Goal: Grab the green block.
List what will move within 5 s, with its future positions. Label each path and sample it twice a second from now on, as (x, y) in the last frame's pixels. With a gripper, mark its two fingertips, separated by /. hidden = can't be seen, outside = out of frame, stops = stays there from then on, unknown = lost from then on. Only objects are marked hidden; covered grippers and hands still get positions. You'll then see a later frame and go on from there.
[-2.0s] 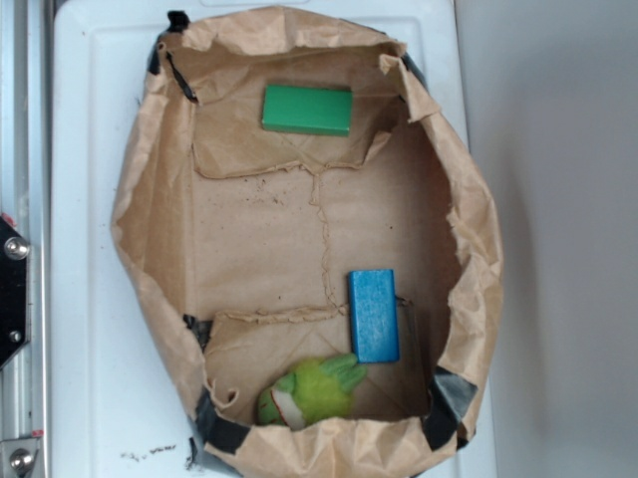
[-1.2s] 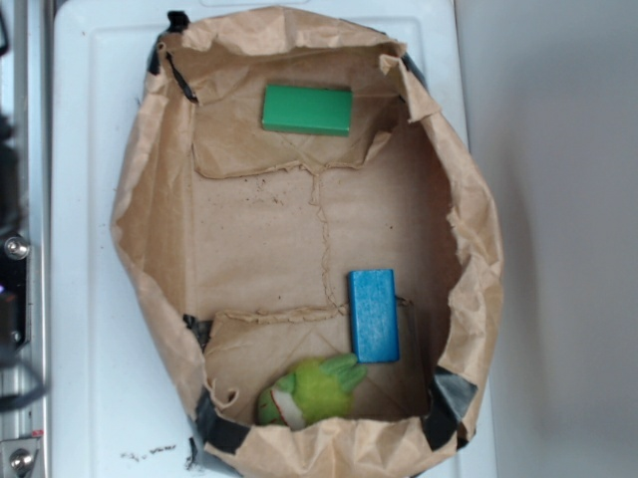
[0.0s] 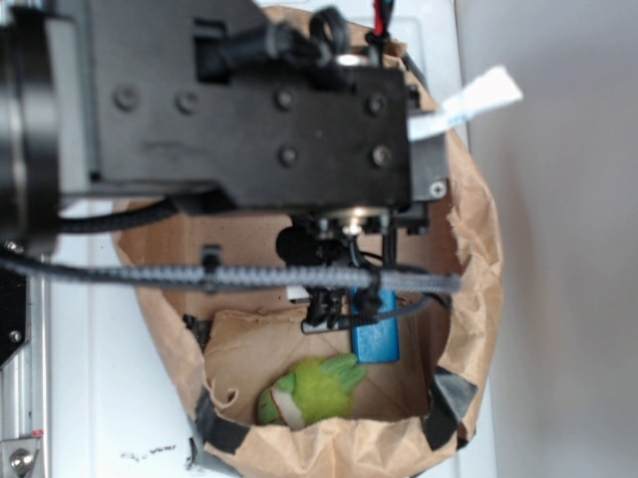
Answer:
black robot gripper: (314, 279)/(314, 134) (312, 242)/(312, 105) (305, 208)/(305, 77) (296, 186)/(297, 61) (312, 171)/(314, 55) (337, 175)/(345, 61) (337, 173)/(349, 60) (341, 170)/(354, 62) (346, 167)/(359, 65) (345, 138)/(354, 81) (345, 122)/(352, 90)

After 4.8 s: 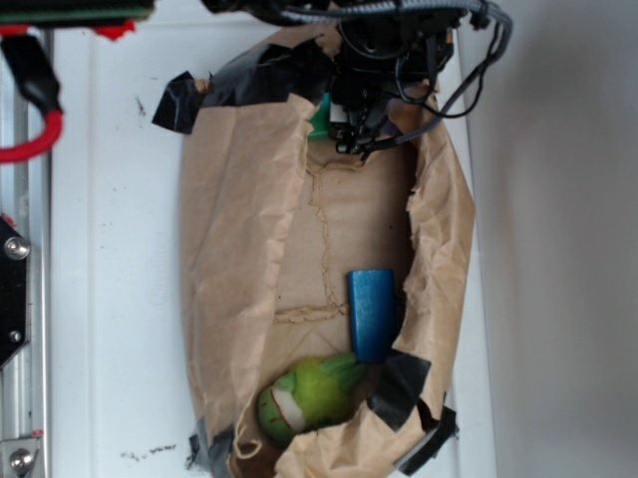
black robot gripper: (345, 122)/(352, 90) (345, 122)/(352, 90) (351, 138)/(359, 82) (358, 160)/(370, 70) (369, 169)/(383, 68) (367, 172)/(381, 69) (329, 181)/(344, 72) (178, 262)/(193, 134) (181, 280)/(188, 144) (241, 263)/(244, 128) (281, 227)/(284, 98)

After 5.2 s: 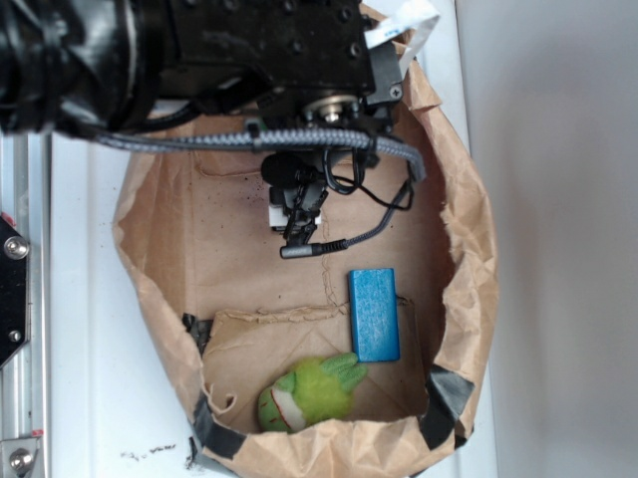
green block: hidden (304, 117) (304, 117) (304, 117) (304, 117) (304, 117) (304, 117) (304, 117) (305, 118) (309, 121) (320, 126)
black robot gripper: (294, 211)/(297, 85) (291, 195)/(294, 73) (290, 201)/(295, 78) (288, 204)/(294, 80) (288, 204)/(294, 80) (304, 193)/(307, 73) (329, 176)/(329, 68) (329, 175)/(330, 68) (327, 173)/(328, 68) (327, 171)/(324, 71) (341, 171)/(333, 76)

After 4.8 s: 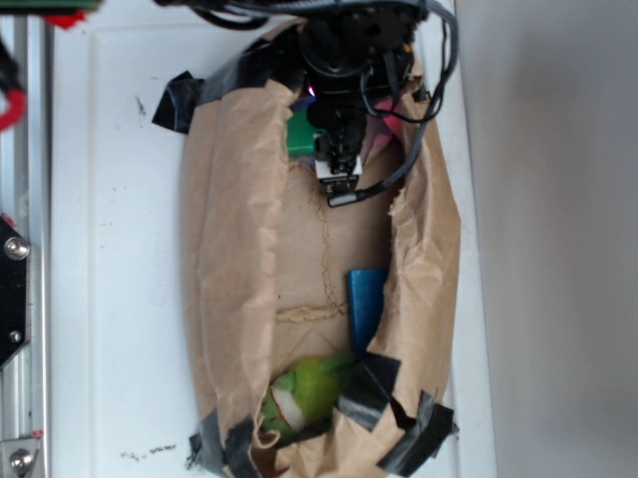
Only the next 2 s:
green block: (317, 128) (324, 123) (324, 118) (307, 116) (260, 116)
black robot gripper: (335, 174)/(329, 75) (351, 166)/(340, 79) (353, 152)/(341, 85) (337, 144)/(326, 88) (301, 142)/(289, 84)

